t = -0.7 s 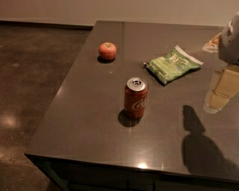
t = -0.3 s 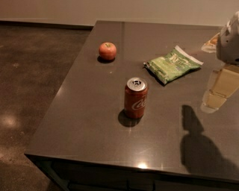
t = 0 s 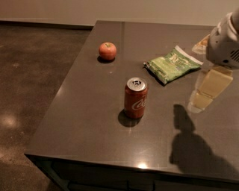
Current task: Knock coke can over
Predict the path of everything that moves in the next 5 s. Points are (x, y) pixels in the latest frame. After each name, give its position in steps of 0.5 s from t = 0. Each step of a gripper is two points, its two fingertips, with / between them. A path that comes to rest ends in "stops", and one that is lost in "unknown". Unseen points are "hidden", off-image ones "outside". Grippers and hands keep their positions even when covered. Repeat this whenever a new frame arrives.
red coke can: (136, 98) (136, 98) (136, 98) (136, 98) (136, 98) (135, 97) (133, 91) (131, 86) (130, 87) (128, 93) (125, 98)
robot gripper: (193, 110)/(193, 50) (167, 115)/(174, 57) (142, 119)/(154, 66) (131, 118)/(147, 68) (126, 110)/(138, 76) (125, 102)/(132, 83) (123, 97)/(130, 78) (122, 93)/(128, 74) (122, 96)/(127, 76) (121, 104)/(125, 84) (119, 109)/(122, 88)

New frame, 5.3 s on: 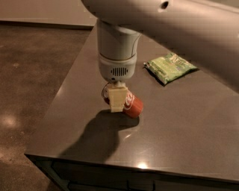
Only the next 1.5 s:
red coke can: (122, 100) (118, 112) (113, 125) (110, 133)
robot gripper: (117, 111)/(120, 91) (116, 120)/(119, 92) (116, 129)/(117, 93) (116, 135)/(117, 93)

